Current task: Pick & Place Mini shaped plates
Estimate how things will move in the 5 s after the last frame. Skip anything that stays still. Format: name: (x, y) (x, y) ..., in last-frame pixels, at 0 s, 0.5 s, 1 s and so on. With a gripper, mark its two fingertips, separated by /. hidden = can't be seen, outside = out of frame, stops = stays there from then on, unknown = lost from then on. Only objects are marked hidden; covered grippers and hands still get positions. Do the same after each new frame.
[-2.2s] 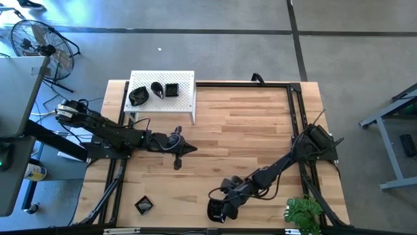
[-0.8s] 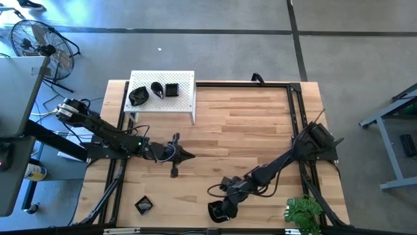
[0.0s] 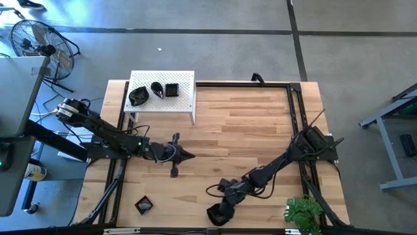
black faceted mini bowl: (216, 214) (202, 189) (192, 157) (191, 157) (190, 157) (190, 157) hidden hidden hidden hidden (184, 136)
robot's left gripper: (195, 157)/(195, 157) (194, 150)/(194, 150) (188, 144)/(188, 144) (188, 144)/(188, 144) (188, 151)/(188, 151) (193, 159)/(193, 159) (200, 157)/(203, 160) (197, 157)/(200, 159) (197, 159)/(198, 160) (196, 158)/(196, 158) (189, 146)/(189, 146)
robot's right gripper: (221, 207)/(221, 206) (209, 185)/(209, 185) (200, 154)/(200, 154) (197, 155)/(200, 154) (210, 156)/(210, 155) (235, 148)/(236, 148) (248, 146)/(248, 146) stops

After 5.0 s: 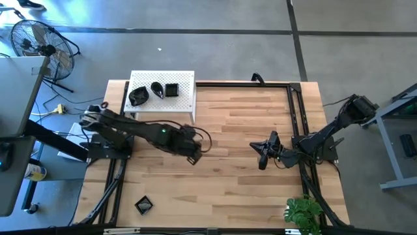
black faceted mini bowl: (184, 136) (168, 121) (151, 102) (140, 96) stops
robot's left gripper: (189, 146)/(189, 146) (169, 130)/(169, 130) (157, 104)/(157, 104) (147, 96)/(147, 96) (143, 98)/(143, 98) (142, 97)/(142, 97) (144, 97)/(144, 97) (143, 97)/(143, 97) (142, 97)/(143, 99) (141, 97)/(143, 100) (147, 112)/(148, 112)

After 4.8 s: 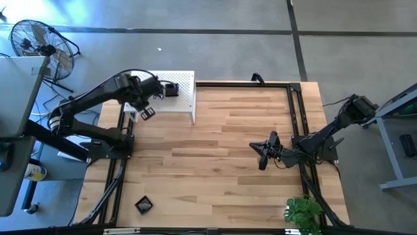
glossy black square mini plate: (144, 205) (144, 205) (144, 205) (144, 205) hidden hidden hidden hidden (184, 147) (179, 112) (171, 89)
robot's left gripper: (141, 100)/(142, 103) (154, 143)/(154, 143) (149, 180)/(149, 184) (154, 193)/(153, 198) (149, 200)/(148, 204) (150, 199)/(148, 203) (148, 199)/(146, 202) (152, 200)/(152, 200) (176, 169)/(176, 169) (173, 113)/(173, 113) (166, 92)/(166, 92)

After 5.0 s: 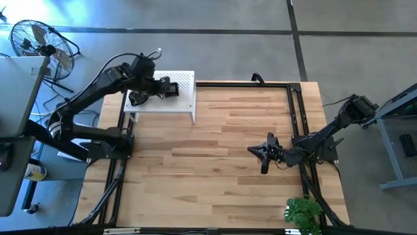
glossy black square mini plate: (171, 89) (172, 88) (174, 89) (177, 90) (179, 91) (180, 91) (180, 90) (181, 90) (183, 91) (185, 91) (183, 82)
robot's left gripper: (166, 92)/(166, 92) (168, 89)/(168, 89) (167, 89)/(168, 89) (166, 87)/(169, 87) (165, 86)/(166, 86) (175, 94)/(178, 95) (173, 87)/(178, 89) (174, 89)/(177, 90) (176, 92)/(179, 92) (178, 92)/(178, 92) (177, 81)/(177, 81)

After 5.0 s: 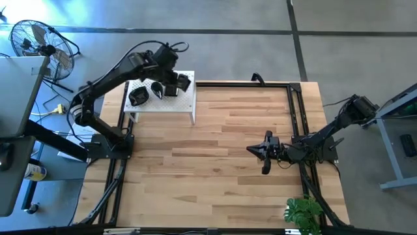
glossy black square mini plate: (183, 82) (176, 81) (173, 83) (172, 85) (173, 88) (176, 91) (180, 91) (179, 91) stops
robot's left gripper: (177, 81)/(177, 81) (166, 81)/(166, 81) (167, 84)/(167, 84) (165, 87)/(165, 87) (164, 88)/(168, 89) (174, 94)/(174, 94) (179, 92)/(179, 92) (177, 87)/(177, 87) (199, 94)/(199, 94) (200, 120)/(200, 120) (191, 125)/(191, 125)
robot's right gripper: (247, 148)/(247, 148) (247, 149)/(247, 149) (247, 149)/(247, 149) (247, 150)/(247, 150) (247, 150)/(247, 150) (247, 149)/(247, 149) (247, 149)/(247, 149) (247, 149)/(247, 149) (246, 149)/(246, 149) (242, 134)/(242, 134) (248, 127)/(248, 127)

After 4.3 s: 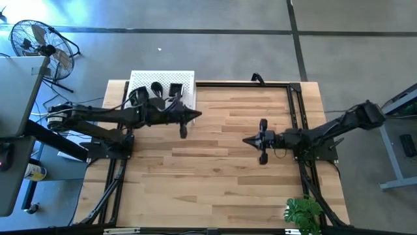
robot's left gripper: (202, 112)/(202, 112) (196, 125)/(196, 125) (183, 125)/(183, 125) (173, 123)/(173, 123) (167, 122)/(167, 122) (166, 127)/(166, 127) (165, 125)/(165, 125) (166, 128)/(166, 128) stops
robot's right gripper: (243, 141)/(243, 141) (244, 128)/(244, 128) (252, 124)/(252, 124) (254, 118)/(254, 118) (257, 114)/(257, 114) (261, 117)/(261, 117) stops

